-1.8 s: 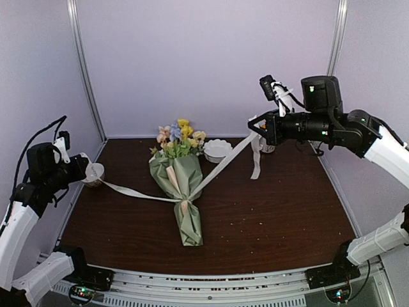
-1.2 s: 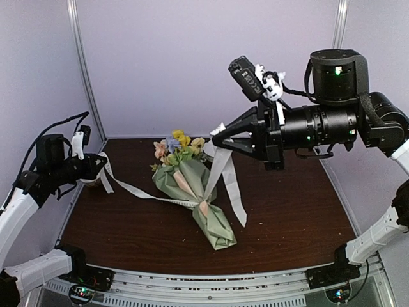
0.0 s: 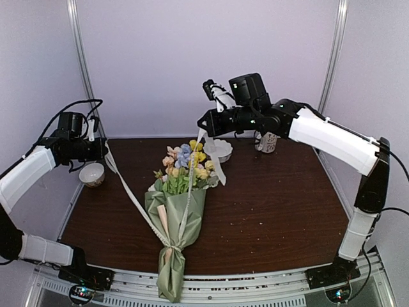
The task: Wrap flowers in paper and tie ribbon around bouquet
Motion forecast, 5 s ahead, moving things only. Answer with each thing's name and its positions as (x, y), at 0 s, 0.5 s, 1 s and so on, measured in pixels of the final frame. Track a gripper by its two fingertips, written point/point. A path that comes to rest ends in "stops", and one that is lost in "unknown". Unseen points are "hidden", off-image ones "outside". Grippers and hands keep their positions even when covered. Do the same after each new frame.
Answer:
flower bouquet in green paper: (178, 210) (183, 206) (187, 202) (192, 198) stops
white printed ribbon: (171, 191) (180, 195) (190, 200) (199, 205) (197, 203) (194, 202) (197, 208) (204, 222) stops
robot's left gripper: (107, 151)/(107, 151) (113, 147)/(113, 147) (118, 149)/(118, 149) (131, 145)/(131, 145) (132, 130)/(132, 130) (130, 129)/(130, 129) (140, 169)/(140, 169) (172, 246)/(174, 264) (150, 196)/(160, 210) (173, 193)/(176, 210) (180, 196)/(180, 198)
robot's right gripper: (200, 123)/(200, 123) (229, 116)/(229, 116) (246, 140)/(246, 140) (254, 155)/(275, 152) (161, 195)/(171, 179) (162, 197)/(165, 193) (179, 196)/(179, 196) (183, 193)/(183, 193) (182, 196)/(182, 196) (180, 198)/(180, 198) (179, 199)/(179, 199)

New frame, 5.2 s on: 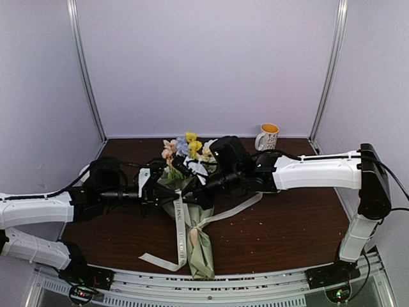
white printed ribbon: (203, 223) (204, 222) (204, 222) (204, 222) (204, 222) (204, 221) (194, 220) (176, 220) (176, 227) (176, 231) (176, 232)
robot's left gripper: (178, 196)/(178, 196) (177, 197)/(177, 197) (179, 199)/(179, 199) (180, 202)/(180, 202) (180, 203)/(180, 203) (179, 199)/(179, 199) (178, 203)/(178, 203) (173, 211)/(173, 211) (174, 206)/(174, 206) stops
robot's right gripper: (178, 199)/(178, 199) (202, 194)/(209, 185) (256, 165)/(271, 161) (257, 177)/(272, 171) (260, 181)/(263, 181) (258, 182)/(258, 182) (194, 155)/(194, 155) (156, 180)/(162, 178) (181, 179)/(185, 176) (171, 205)/(173, 202) (172, 204)/(172, 204)

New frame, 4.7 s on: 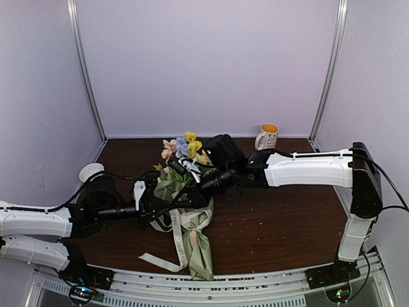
white printed ribbon: (176, 232) (176, 232) (175, 232) (173, 231) (173, 231) (180, 233) (187, 235) (194, 230) (195, 231) (197, 237) (197, 237)
robot's left gripper: (173, 206)/(173, 206) (173, 206)/(173, 207) (150, 192)/(166, 202) (130, 204)/(147, 206) (142, 208)/(142, 208) (152, 212)/(152, 212) (213, 227)/(213, 227) (244, 205)/(244, 205) (253, 204)/(255, 214) (242, 197)/(250, 228) (230, 185)/(237, 205)
robot's right gripper: (172, 206)/(173, 204) (172, 204)/(172, 204) (175, 206)/(175, 206) (176, 207)/(176, 207) (179, 208)/(179, 208) (183, 198)/(183, 198) (182, 187)/(182, 187) (185, 189)/(185, 189) (185, 190)/(185, 190) stops

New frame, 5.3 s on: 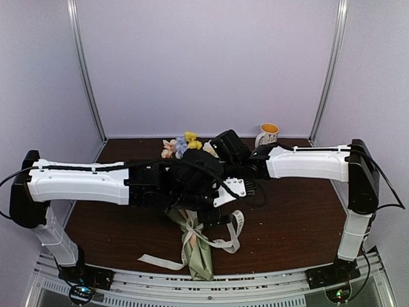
white printed ribbon: (197, 237) (196, 242) (196, 244) (196, 244) (198, 249) stops
robot's left gripper: (228, 190)/(234, 218) (234, 203)/(234, 235) (227, 224)/(219, 254) (246, 231)/(237, 261) (223, 238)/(212, 265) (219, 189)/(222, 223) (168, 193)/(179, 207) (179, 197)/(183, 203) (185, 205)/(185, 205) (179, 208)/(179, 208) (177, 209)/(177, 209)
robot's right gripper: (189, 192)/(189, 192) (189, 193)/(189, 193) (189, 193)/(189, 193) (189, 193)/(189, 193) (189, 193)/(189, 193) (189, 193)/(189, 193) (187, 193)/(187, 193) (184, 195)/(184, 195) (184, 194)/(184, 194) (189, 194)/(196, 190) (196, 217)/(204, 213)

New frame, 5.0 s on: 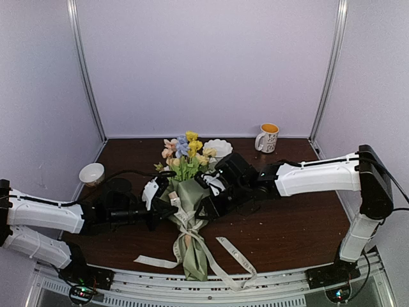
robot's right gripper: (196, 217)/(204, 213) (198, 213)/(199, 212) (200, 216)/(200, 216) (194, 226)/(195, 226) (201, 213)/(205, 211) (196, 220)/(197, 219) (186, 223)/(188, 222) (183, 230)/(184, 228) (178, 233)/(179, 230) (174, 238)/(176, 234) (172, 241)/(176, 235)

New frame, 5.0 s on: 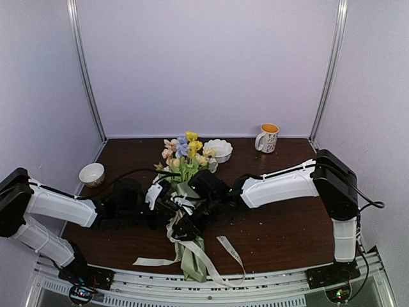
white printed ribbon: (194, 250) (194, 251) (194, 250) (194, 248) (194, 246) (195, 244) (197, 238) (198, 235) (199, 234) (200, 234) (202, 233)
robot's right gripper: (172, 241)/(176, 235) (176, 249)/(180, 240) (181, 241)/(181, 239) (182, 232)/(183, 231) (185, 231)/(187, 228) (191, 227)/(191, 227) (193, 214)/(193, 214) (193, 210)/(194, 209) (201, 210)/(201, 210) (208, 210)/(208, 210) (215, 206)/(215, 206)

